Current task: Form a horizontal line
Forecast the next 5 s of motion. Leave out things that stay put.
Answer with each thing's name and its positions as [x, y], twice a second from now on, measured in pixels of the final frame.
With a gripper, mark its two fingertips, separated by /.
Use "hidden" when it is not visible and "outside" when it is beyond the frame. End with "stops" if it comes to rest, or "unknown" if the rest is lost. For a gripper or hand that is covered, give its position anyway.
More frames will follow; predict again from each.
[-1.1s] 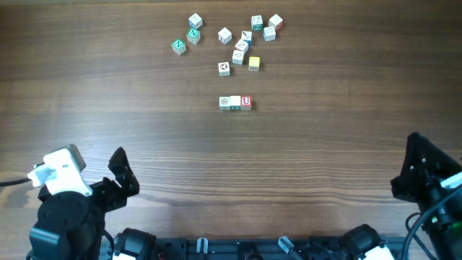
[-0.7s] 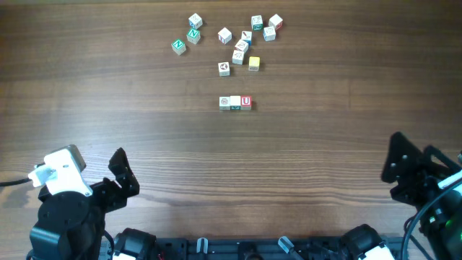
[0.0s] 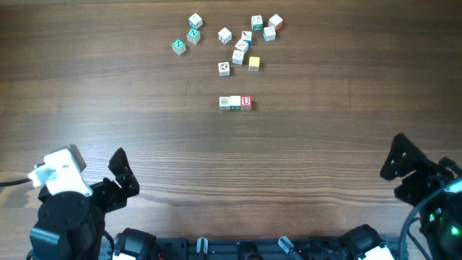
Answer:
robot's left gripper: [75, 166]/[122, 150] [75, 166]/[122, 150] [75, 166]/[122, 150] [75, 166]/[122, 150] [75, 166]/[122, 150] [75, 166]/[122, 150] [75, 166]/[122, 150] [76, 166]/[123, 150] [81, 164]/[125, 151] [128, 135]/[166, 137] [138, 137]/[175, 139]
robot's right gripper: [399, 134]/[444, 157] [407, 113]/[457, 125] [373, 121]/[414, 128] [364, 124]/[398, 134] [358, 127]/[394, 137] [347, 129]/[385, 134] stops

